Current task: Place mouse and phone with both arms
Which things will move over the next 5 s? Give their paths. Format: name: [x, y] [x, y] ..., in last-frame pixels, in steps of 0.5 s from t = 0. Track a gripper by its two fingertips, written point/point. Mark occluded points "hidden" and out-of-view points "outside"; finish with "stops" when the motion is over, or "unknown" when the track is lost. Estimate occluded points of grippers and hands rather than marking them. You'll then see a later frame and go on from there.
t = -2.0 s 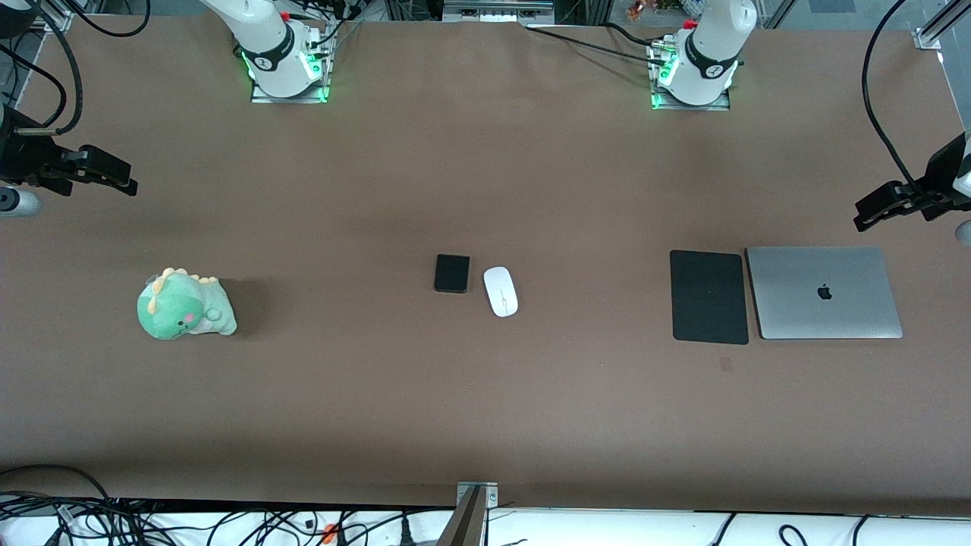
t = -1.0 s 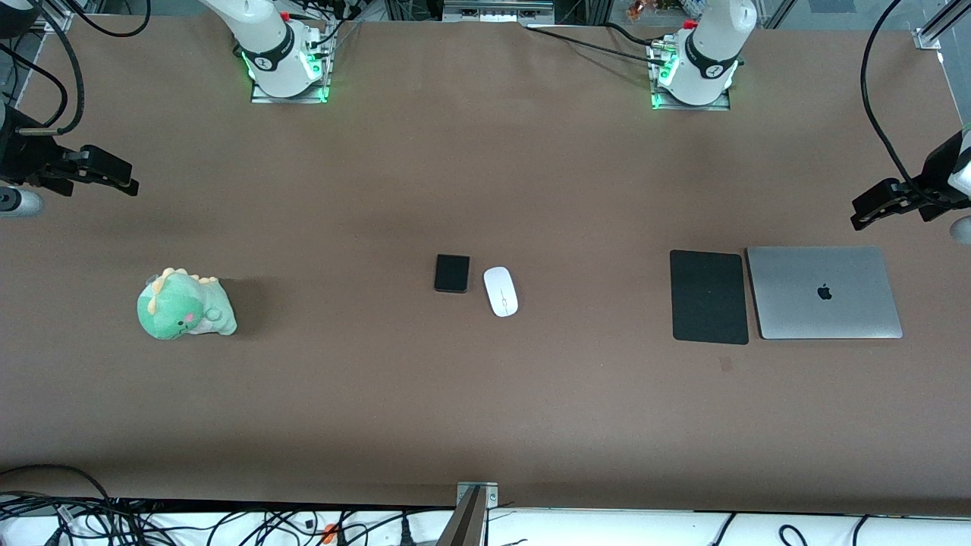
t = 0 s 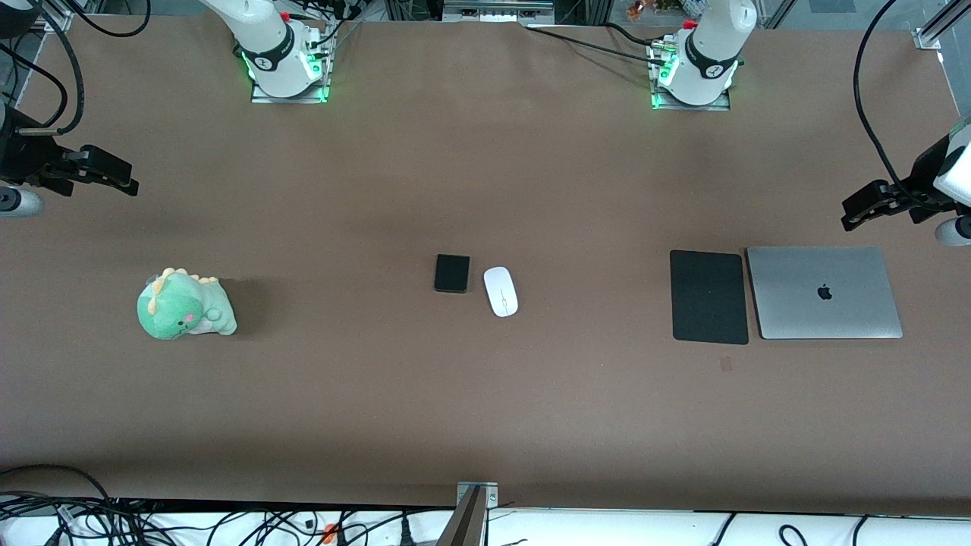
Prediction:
robot's left gripper: [848, 224]/[910, 217] [847, 225]/[910, 217] [846, 225]/[909, 217] [845, 225]/[908, 217] [845, 225]/[908, 217] [845, 225]/[907, 217] [845, 225]/[907, 218] [842, 225]/[903, 218] [842, 225]/[903, 218] [841, 225]/[902, 218] [822, 233]/[880, 224]

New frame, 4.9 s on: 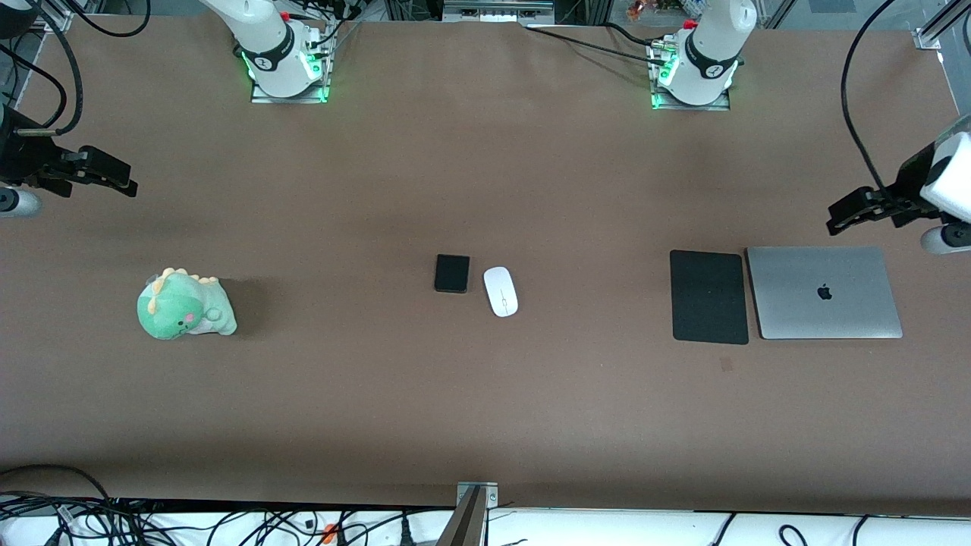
white computer mouse: [501, 291] [501, 291] [501, 291] hidden hidden hidden [501, 291] [501, 291] [532, 316] hidden [701, 338]
robot's left gripper: [832, 229]/[892, 221] [742, 268]/[792, 257] [594, 293]/[639, 279] [493, 294]/[533, 282] [483, 288]/[521, 276] [482, 292]/[518, 277] [482, 289]/[515, 276] [485, 287]/[508, 278] [505, 310]/[529, 299] [590, 333]/[617, 323] [687, 329]/[716, 324]
robot's right gripper: [72, 191]/[132, 191] [76, 194]/[135, 194] [77, 195]/[136, 195] [89, 200]/[146, 200] [96, 202]/[152, 202] [107, 204]/[162, 204] [111, 202]/[165, 202] [134, 210]/[185, 209] [143, 216]/[193, 215] [194, 235]/[243, 235] [290, 261]/[335, 270]

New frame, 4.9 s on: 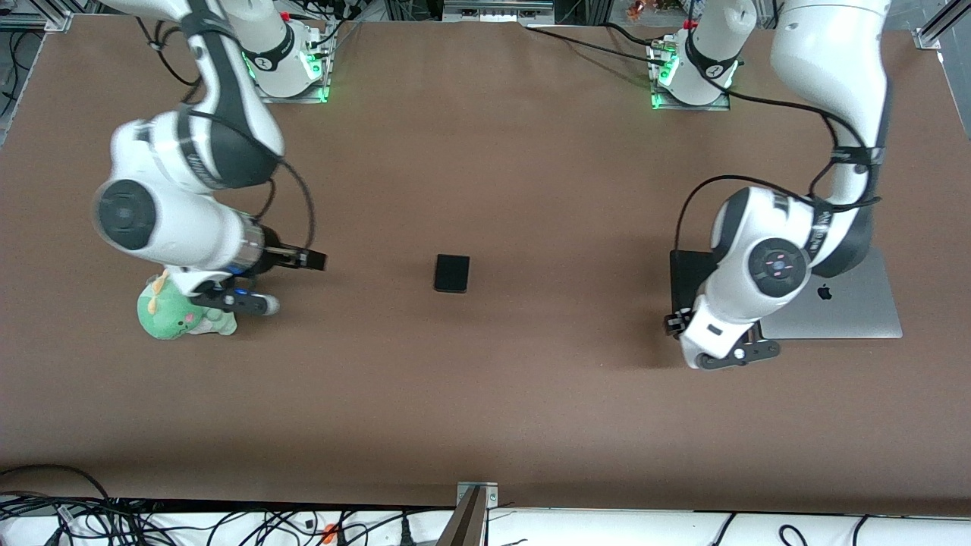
white computer mouse: [698, 343] [714, 313] [712, 303] stops
small black phone: [452, 273] [452, 273] [452, 273] [452, 273] [452, 273] [452, 273] [452, 273] [440, 280] [345, 315] [313, 311] [286, 306]
robot's left gripper: [675, 330]/[704, 324] [699, 303]/[726, 301] [698, 290]/[725, 289] [695, 292]/[734, 291] [734, 301]/[780, 299] [793, 271]/[849, 267] [830, 244]/[891, 239] stops
robot's right gripper: [273, 257]/[318, 264] [369, 277]/[410, 287] [409, 275]/[449, 281] [424, 271]/[463, 277] [434, 274]/[472, 279] [433, 275]/[471, 280] [436, 277]/[468, 280] [417, 281]/[449, 282] [328, 313]/[363, 314] [275, 312]/[309, 311] [265, 311]/[297, 308]

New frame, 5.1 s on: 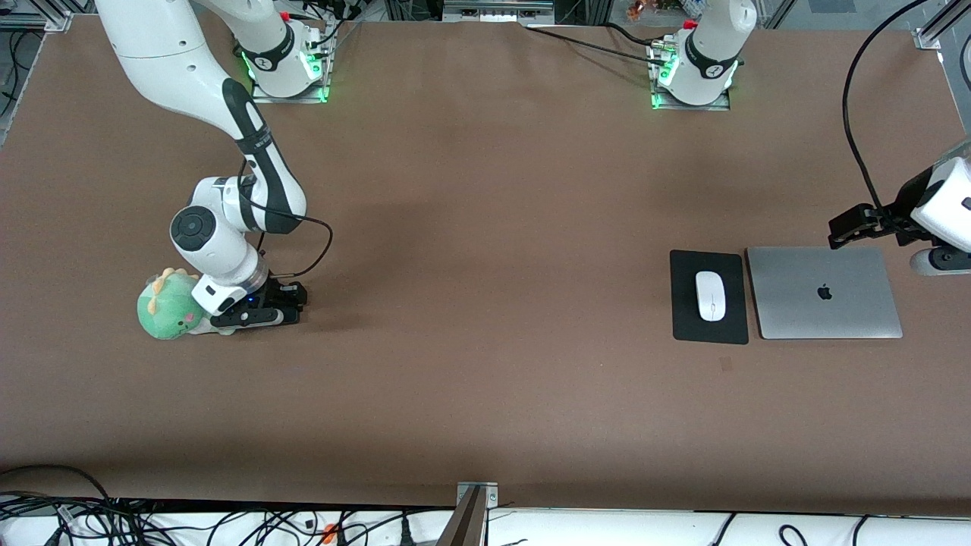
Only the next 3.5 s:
robot's left gripper: [833, 242]/[896, 239] [840, 243]/[903, 239] [843, 242]/[907, 238] [845, 240]/[910, 236] [850, 235]/[914, 231] stops
robot's right gripper: [264, 311]/[297, 308] [258, 311]/[298, 307] [246, 302]/[287, 299] [186, 255]/[230, 251] [125, 211]/[179, 210] [87, 187]/[145, 188] [73, 185]/[134, 186] [75, 187]/[136, 188]

